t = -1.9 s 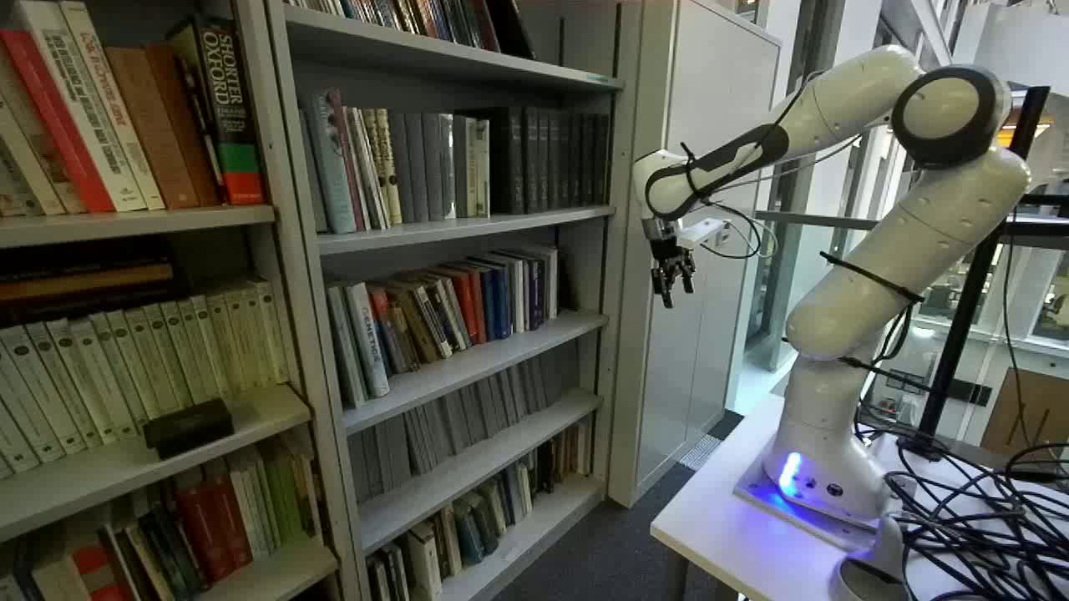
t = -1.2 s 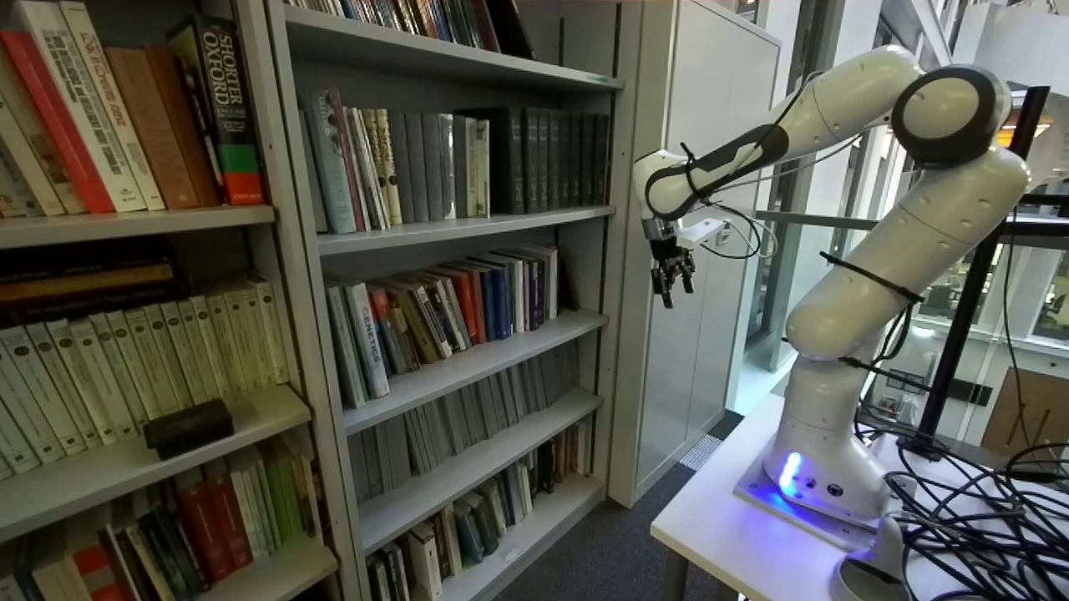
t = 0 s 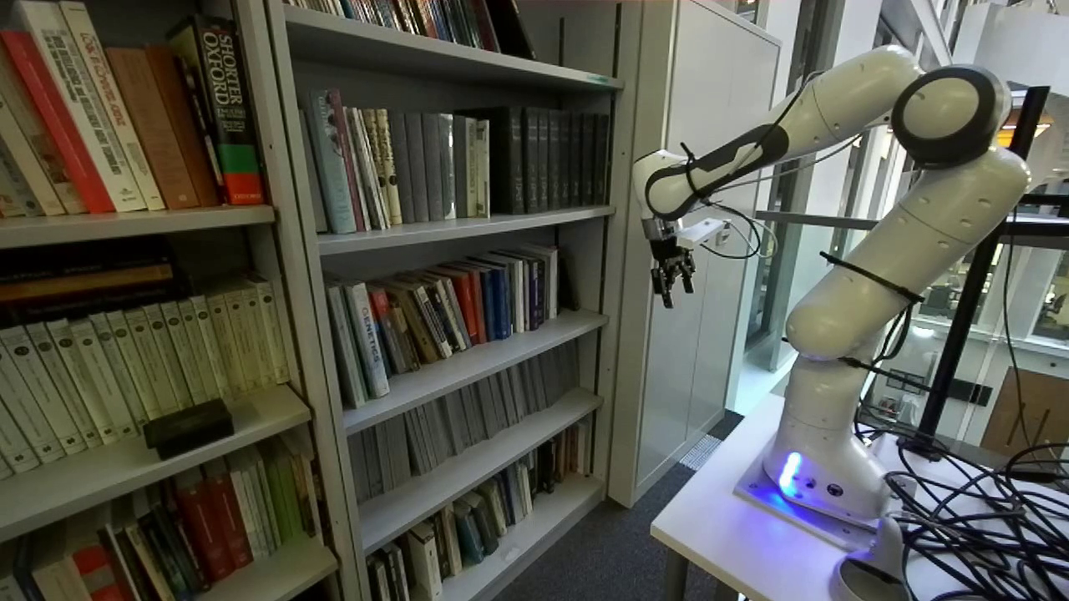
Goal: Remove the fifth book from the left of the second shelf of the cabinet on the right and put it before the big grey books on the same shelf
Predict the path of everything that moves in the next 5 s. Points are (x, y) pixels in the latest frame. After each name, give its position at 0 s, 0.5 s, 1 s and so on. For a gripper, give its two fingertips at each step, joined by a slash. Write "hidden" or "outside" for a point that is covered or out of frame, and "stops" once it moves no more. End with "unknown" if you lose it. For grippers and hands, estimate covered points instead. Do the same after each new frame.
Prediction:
gripper: (689, 291)/(671, 306) (686, 292)/(667, 306) (636, 287)/(617, 296) (618, 276)/(600, 283) (607, 270)/(589, 277) (544, 241)/(530, 245) (505, 239)/(497, 242) (504, 238)/(495, 242) (453, 205)/(440, 207) (412, 189)/(396, 188) (411, 191)/(394, 190)

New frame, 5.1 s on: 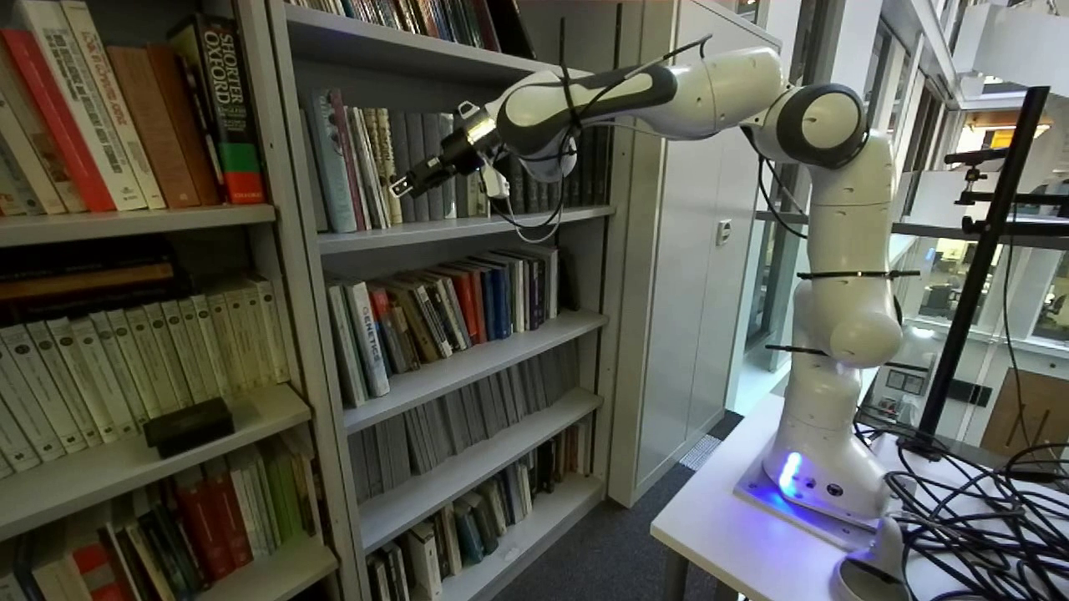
gripper: (411, 194)/(394, 193) (403, 179)/(383, 178) (405, 174)/(379, 174) (402, 168)/(371, 168) (399, 163)/(367, 162) (392, 168)/(362, 168) (387, 168)/(364, 168) (384, 168)/(368, 168) (380, 167)/(371, 167) (379, 167)/(372, 167) (385, 168)/(359, 169)

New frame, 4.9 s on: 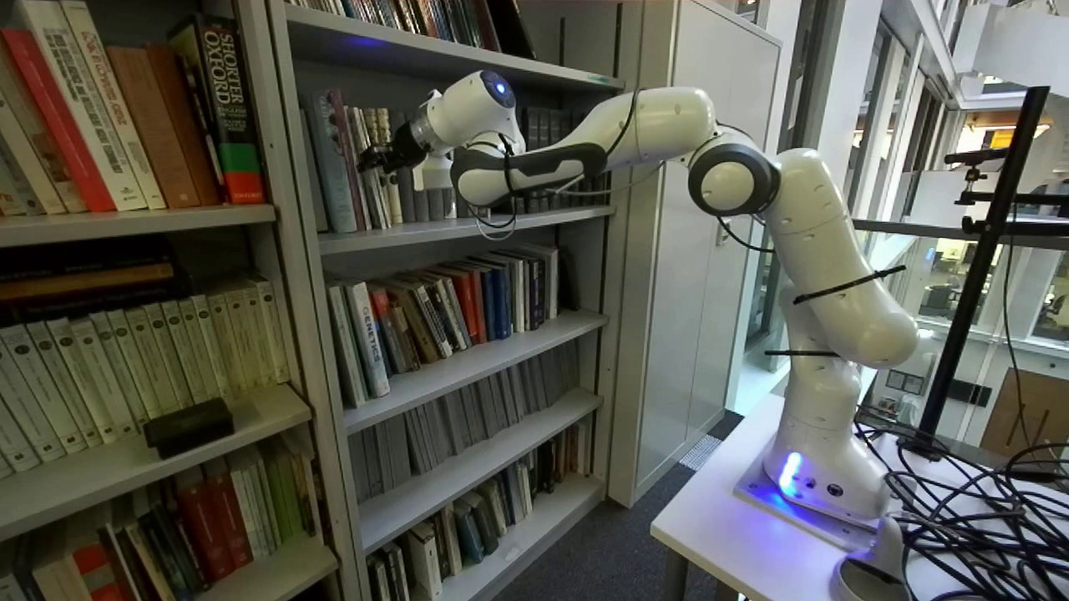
thin white book: (362, 169) (362, 169) (362, 169) (363, 169) (364, 169) (366, 169) (366, 169) (369, 169) (375, 167) (383, 165) (391, 164)
gripper: (384, 168)/(361, 169) (384, 168)/(350, 169) (385, 162)/(351, 163) (380, 166)/(359, 167) (379, 166)/(369, 167) (376, 166)/(373, 166) (378, 166)/(374, 166) (385, 167)/(381, 167) (394, 166)/(390, 166) (408, 161)/(405, 161) (422, 161)/(419, 161)

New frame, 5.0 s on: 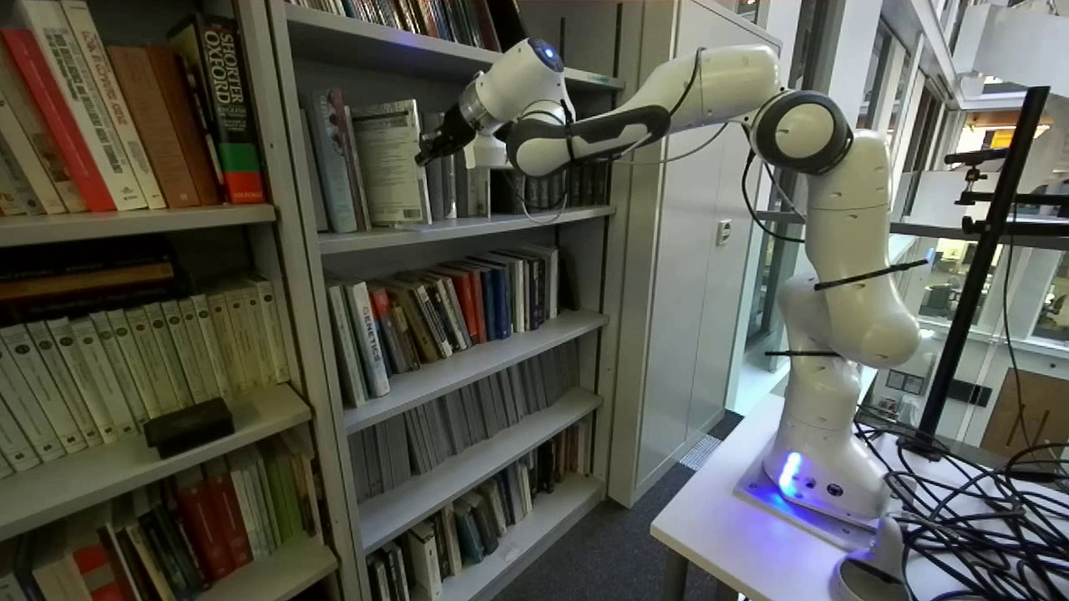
thin white book: (391, 164) (399, 164) (419, 161) (440, 159) (461, 157) (479, 154) (498, 152) (509, 154) (509, 157) (499, 157) (484, 153)
gripper: (422, 161)/(419, 161) (433, 161)/(429, 161) (450, 148)/(447, 148) (466, 152)/(462, 151) (473, 154)/(469, 154) (491, 156)/(487, 156) (506, 148)/(502, 148) (516, 148)/(511, 149) (518, 153)/(514, 153) (505, 150)/(501, 150) (490, 141)/(485, 141)

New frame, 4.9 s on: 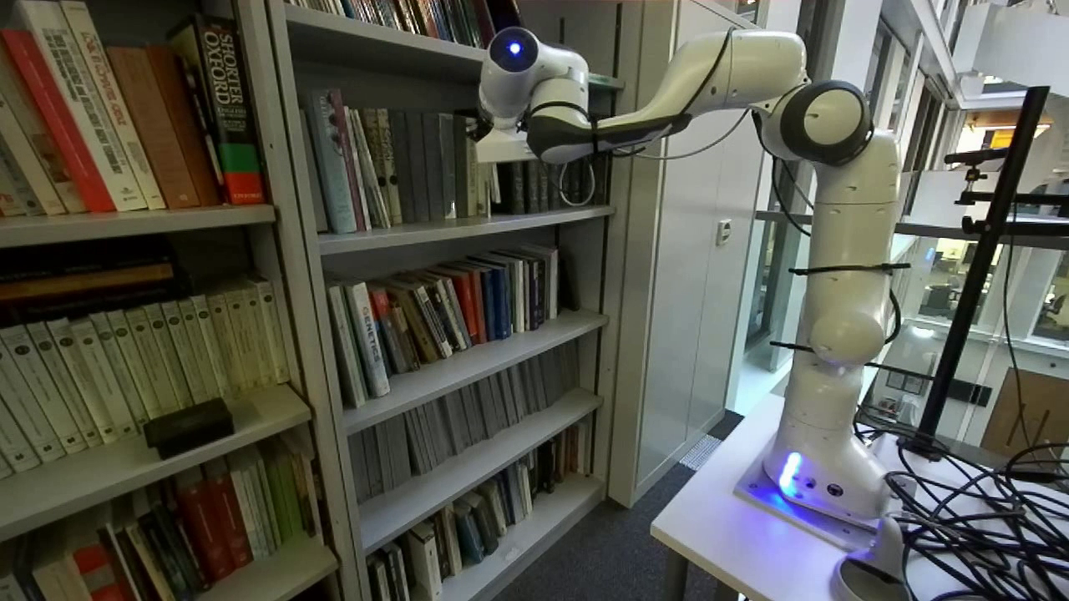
thin white book: (486, 154) (480, 150) (491, 154) (493, 158) (495, 162) (498, 165) (502, 164) stops
gripper: (493, 143)/(489, 143) (485, 139)/(481, 140) (498, 144)/(494, 145) (503, 149)/(499, 149) (499, 164)/(495, 164) (500, 165)/(496, 165) (507, 158)/(503, 158) (507, 155)/(503, 156) (506, 155)/(503, 156) (510, 159)/(506, 159) (524, 164)/(520, 164)

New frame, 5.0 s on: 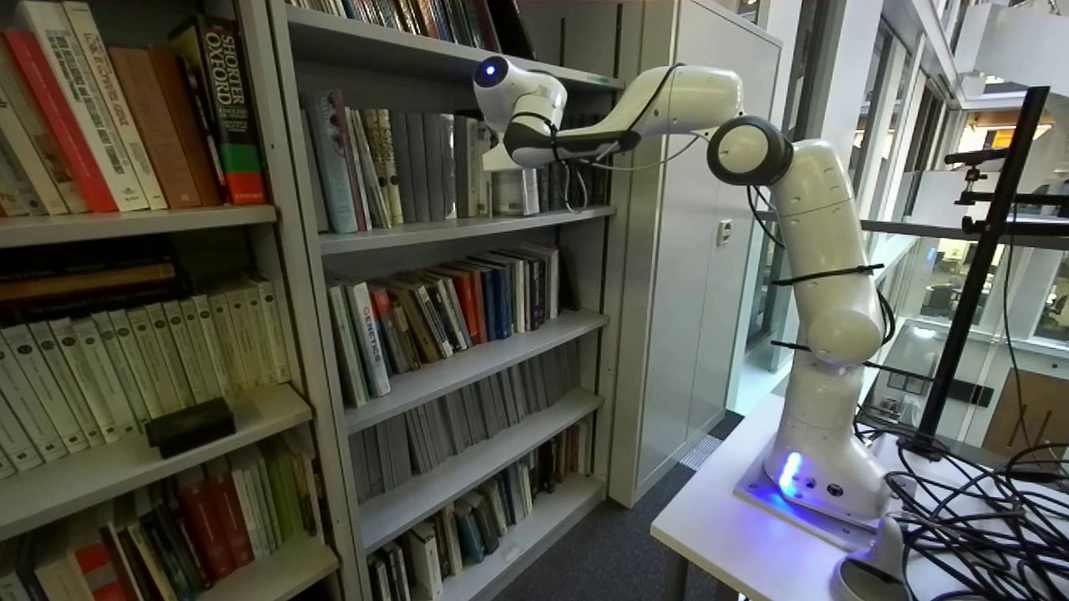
thin white book: (509, 165) (492, 166) stops
gripper: (524, 164)/(520, 164) (505, 164)/(501, 164) (494, 165)/(491, 164) (502, 165)/(498, 165) (496, 166)/(493, 166) (501, 167)/(486, 166) (512, 156)/(482, 157) (538, 140)/(507, 149) (547, 153)/(518, 167) (556, 180)/(528, 195) (563, 192)/(534, 206)

